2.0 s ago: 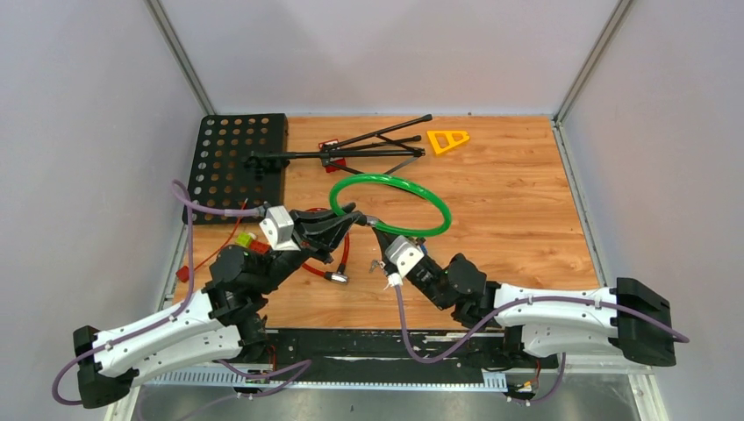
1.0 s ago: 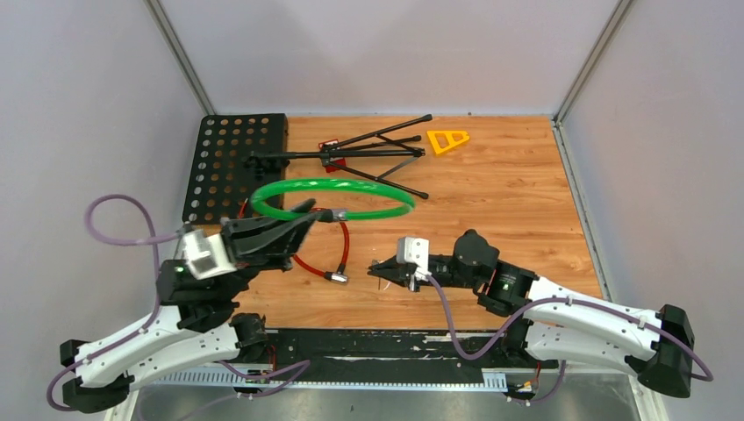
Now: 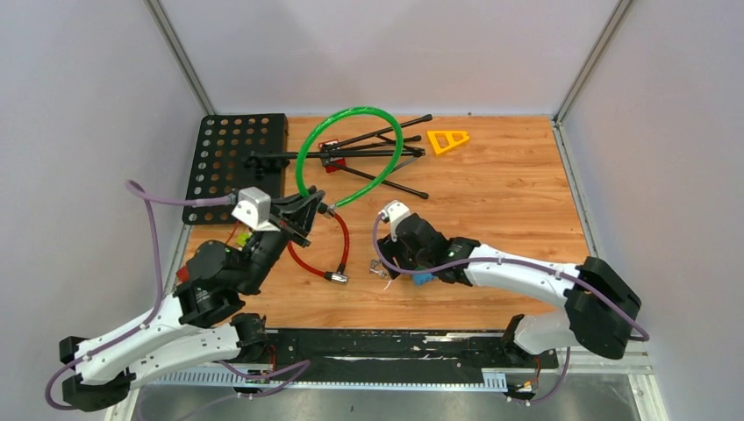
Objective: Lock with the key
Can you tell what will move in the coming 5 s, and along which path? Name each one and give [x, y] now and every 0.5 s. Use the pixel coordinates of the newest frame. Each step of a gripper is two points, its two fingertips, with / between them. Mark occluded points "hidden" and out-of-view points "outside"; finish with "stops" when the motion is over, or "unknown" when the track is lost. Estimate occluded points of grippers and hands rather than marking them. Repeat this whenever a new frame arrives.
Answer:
green cable lock: [349, 159] [342, 192] [335, 225] stops
robot's left gripper: [323, 189]/[323, 189] [336, 225]/[336, 225] [309, 235]/[334, 234] [271, 223]/[300, 210] [227, 233]/[254, 211] [213, 233]/[238, 215] [217, 232]/[241, 215] [216, 219]/[240, 205] [219, 228]/[246, 214] [228, 225]/[236, 221] [233, 223]/[233, 223]
robot's right gripper: [385, 263]/[404, 249] [407, 248]/[429, 237] [416, 251]/[438, 241] [418, 255]/[440, 245] [423, 257]/[445, 247] [429, 255]/[451, 244] [428, 255]/[451, 245] [425, 255]/[447, 245] stops

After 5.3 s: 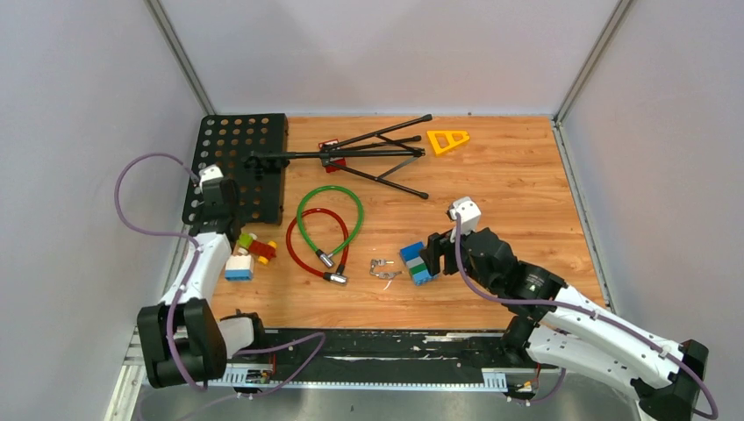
thin red cable padlock: hidden hidden [315, 179] [320, 193] [322, 206] [321, 207] [321, 207] [319, 211] [334, 194] [364, 211] [373, 242]
robot's left gripper: [235, 218]/[235, 218] [285, 199]/[285, 199] [291, 151]/[291, 151] [334, 148]/[334, 148] [312, 181]/[335, 186] [313, 213]/[338, 218] [319, 200]/[339, 205] [333, 206]/[333, 206] [340, 191]/[340, 191] [369, 217]/[369, 217] [381, 249]/[381, 249]
robot's right gripper: [420, 252]/[441, 241] [412, 251]/[432, 241] [427, 240]/[448, 230] [399, 255]/[417, 230] [398, 243]/[421, 224] [411, 244]/[434, 227] [416, 246]/[440, 230] [417, 246]/[441, 229] [414, 248]/[438, 230] [411, 267]/[423, 230] [412, 264]/[417, 229]

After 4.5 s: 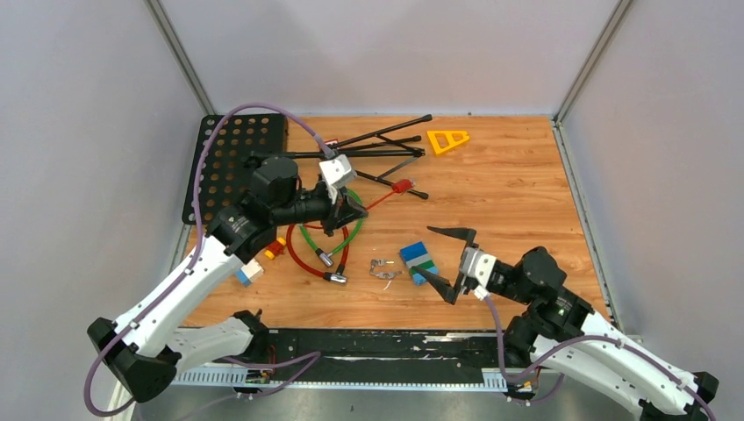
thin red cable padlock: [364, 209] [373, 241] [374, 245] [374, 245] [372, 244] [374, 239] [392, 206] [402, 185] [404, 174] [403, 172] [402, 160]
robot's left gripper: [367, 215]/[367, 215] [381, 248]/[381, 248] [379, 253]/[379, 253] [384, 251]/[384, 251] [388, 250]/[388, 250] [383, 240]/[386, 252] [359, 195]/[375, 235] [379, 207]/[393, 245] [401, 217]/[407, 251] [414, 224]/[416, 244] [414, 232]/[415, 233]
robot's right gripper: [411, 267]/[424, 230] [412, 264]/[417, 228] [417, 260]/[422, 228] [396, 260]/[397, 232] [385, 253]/[385, 240] [388, 244]/[389, 242] [410, 231]/[411, 229] [416, 194]/[418, 193] [409, 195]/[410, 193] [408, 197]/[409, 195] [409, 200]/[418, 189]

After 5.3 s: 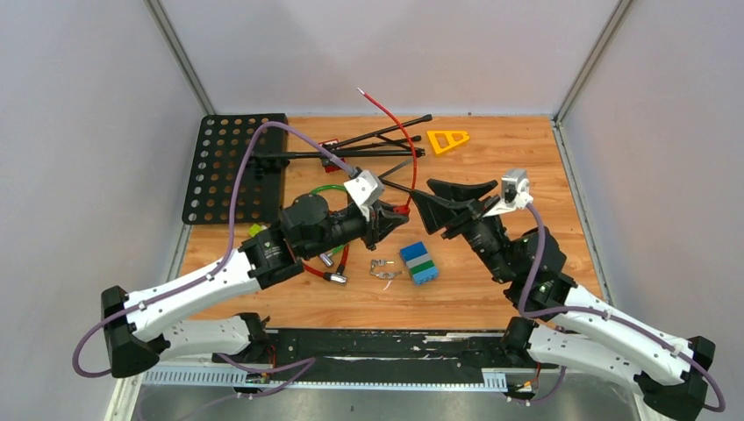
thin red cable padlock: [401, 152] [423, 161] [428, 163] [437, 164] [450, 167] [453, 218] [455, 273] [457, 327] [466, 331] [475, 318] [477, 297]
robot's left gripper: [405, 214]/[407, 216] [397, 209]/[401, 212] [391, 206]/[395, 209] [393, 207]/[405, 215] [377, 205]/[407, 240] [398, 231]/[412, 277] [412, 256]/[416, 298] [421, 275]/[420, 302] [424, 289]/[423, 300] [424, 284]/[424, 288] [420, 268]/[420, 273]
robot's right gripper: [410, 191]/[426, 181] [410, 182]/[422, 179] [404, 183]/[419, 181] [405, 182]/[407, 182] [428, 178]/[430, 177] [407, 237]/[408, 234] [404, 278]/[404, 275] [406, 287]/[406, 284] [406, 290]/[405, 286] [409, 283]/[408, 275] [412, 277]/[412, 254]

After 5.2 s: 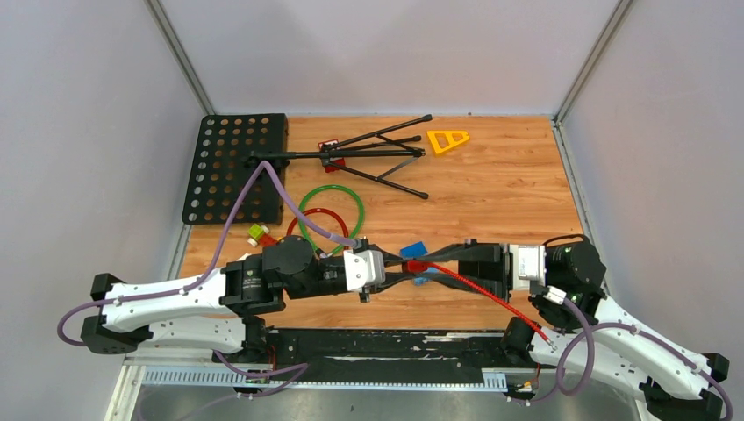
robot's left gripper: [419, 267]/[420, 272] [417, 254]/[422, 287] [418, 258]/[422, 281] [419, 259]/[422, 280] [418, 261]/[421, 283] [419, 266]/[421, 280] [419, 266]/[421, 281] [419, 268]/[421, 278] [419, 265]/[421, 275] [418, 258]/[422, 280] [420, 265]/[421, 272]

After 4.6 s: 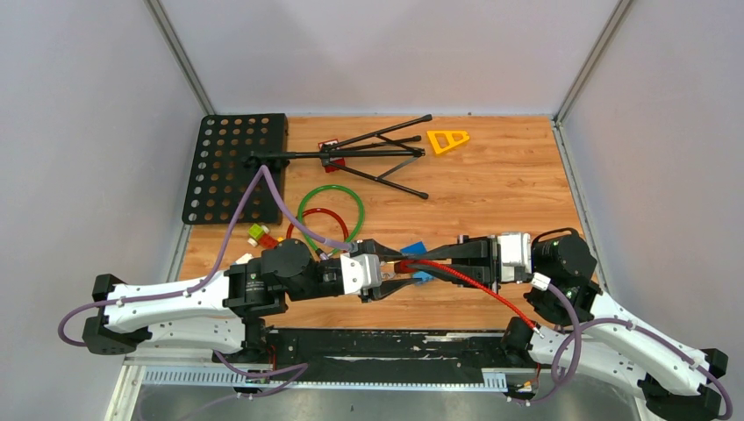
thin red cable padlock: [470, 287] [471, 287] [472, 287] [471, 289] [457, 271] [428, 239] [407, 221] [408, 225] [411, 232] stops
robot's left gripper: [419, 259]/[422, 279] [420, 265]/[421, 273] [420, 262]/[422, 277] [420, 265]/[422, 274] [407, 255]/[410, 263] [370, 223]/[374, 231] [349, 216]/[354, 223] [352, 220]/[357, 227] [355, 224]/[359, 231] [358, 228]/[362, 236] [360, 229]/[364, 237]
robot's right gripper: [404, 261]/[404, 257] [404, 261]/[404, 257] [405, 261]/[405, 257] [405, 261]/[405, 257] [403, 278]/[405, 238] [425, 257]/[436, 223] [461, 239]/[480, 212] [453, 252]/[465, 217] [435, 252]/[442, 228] [441, 253]/[447, 234] [445, 247]/[446, 244]

